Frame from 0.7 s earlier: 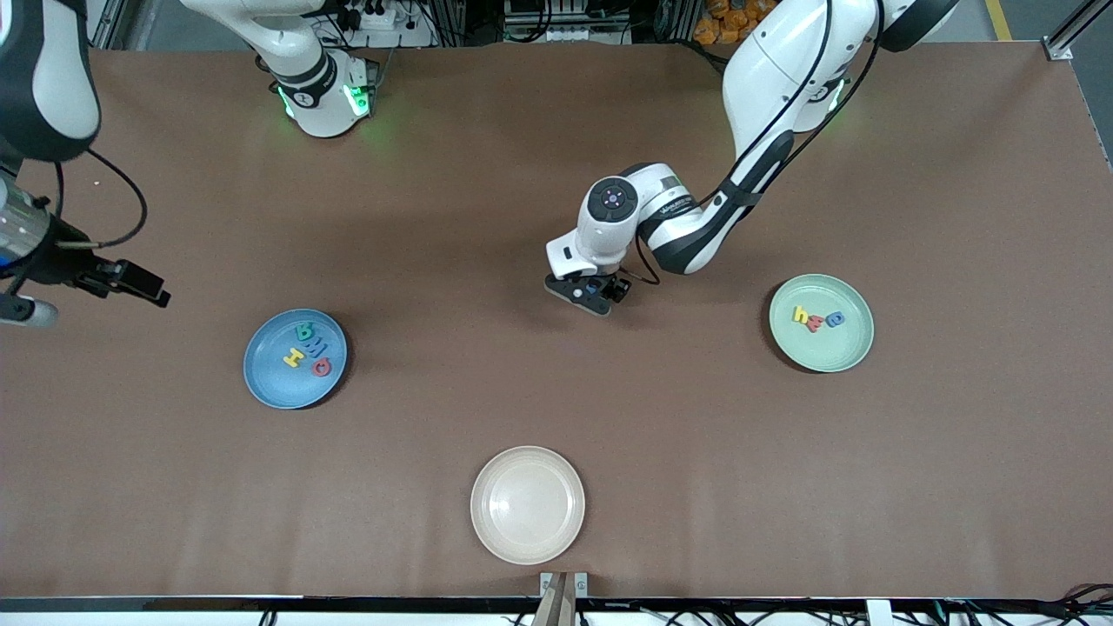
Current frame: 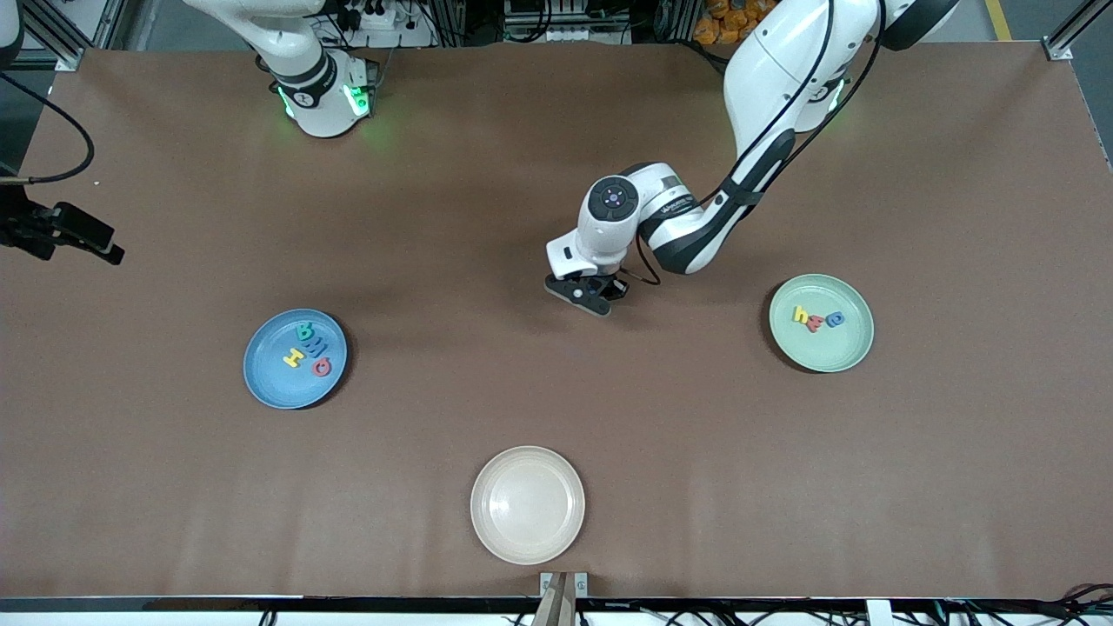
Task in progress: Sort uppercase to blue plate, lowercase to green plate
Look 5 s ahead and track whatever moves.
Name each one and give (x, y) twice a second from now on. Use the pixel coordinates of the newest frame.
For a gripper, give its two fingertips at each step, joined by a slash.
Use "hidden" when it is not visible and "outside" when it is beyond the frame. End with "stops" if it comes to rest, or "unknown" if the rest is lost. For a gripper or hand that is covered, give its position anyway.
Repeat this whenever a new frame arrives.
robot's left gripper: (582, 289)/(596, 296) (584, 291)/(595, 297) (651, 307)/(663, 312) (773, 309)/(784, 318) (819, 311)/(830, 321) (833, 311)/(870, 334) (875, 333)/(930, 357) (896, 326)/(962, 325) (927, 322)/(995, 310) (977, 312)/(1045, 295) (974, 299)/(1043, 282)
robot's right gripper: (56, 254)/(120, 258) (67, 250)/(133, 252) (69, 251)/(136, 252) (73, 248)/(140, 248) (83, 248)/(150, 247) (79, 238)/(148, 236) (75, 235)/(145, 232) (71, 236)/(142, 233) (74, 238)/(144, 235) (76, 250)/(146, 247) (73, 250)/(144, 247)

